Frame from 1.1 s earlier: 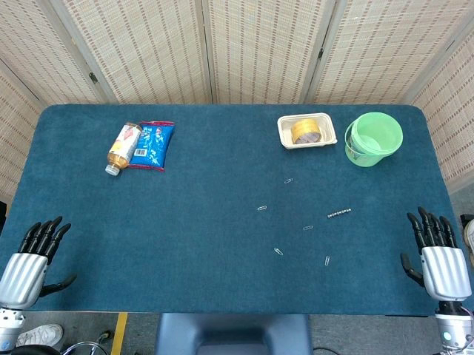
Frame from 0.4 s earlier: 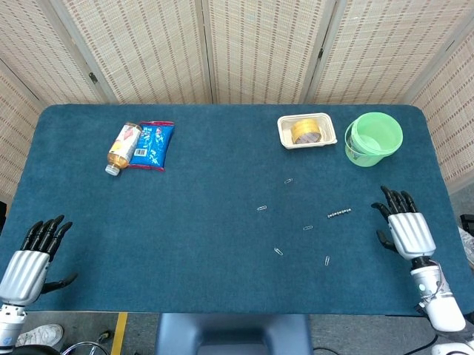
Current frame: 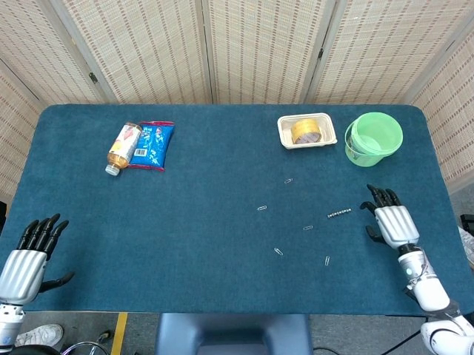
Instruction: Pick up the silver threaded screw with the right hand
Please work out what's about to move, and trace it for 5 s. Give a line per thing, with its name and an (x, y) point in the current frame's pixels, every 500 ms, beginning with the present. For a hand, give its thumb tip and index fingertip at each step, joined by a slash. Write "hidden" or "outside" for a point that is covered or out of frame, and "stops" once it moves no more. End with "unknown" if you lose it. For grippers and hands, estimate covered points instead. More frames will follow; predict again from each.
right hand: (367, 226)/(361, 207) (361, 224)/(353, 204) (357, 226)/(348, 202) (353, 221)/(347, 208) (350, 216)/(346, 208) (349, 214)/(345, 208) (349, 214)/(346, 208) (348, 213)/(345, 208) (347, 213)/(344, 207) (346, 212)/(344, 206) (345, 209)/(344, 203)

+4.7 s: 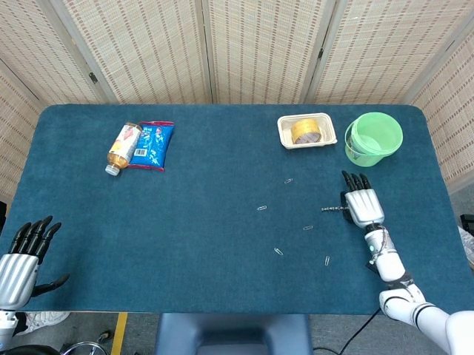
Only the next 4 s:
silver threaded screw: (334, 209) (336, 204) (331, 210) (322, 218) (318, 224) (321, 222) (347, 221) (359, 227) (366, 231)
silver paper clip: (308, 228) (308, 228) (308, 228) (308, 228) (308, 227) (311, 224) (336, 221) (350, 230) (358, 238)
right hand: (345, 212)/(344, 206) (346, 208)/(345, 202) (339, 213)/(338, 207) (329, 222)/(328, 216) (324, 228)/(322, 222) (327, 225)/(326, 220) (353, 225)/(352, 219) (367, 229)/(365, 221) (375, 233)/(372, 223)

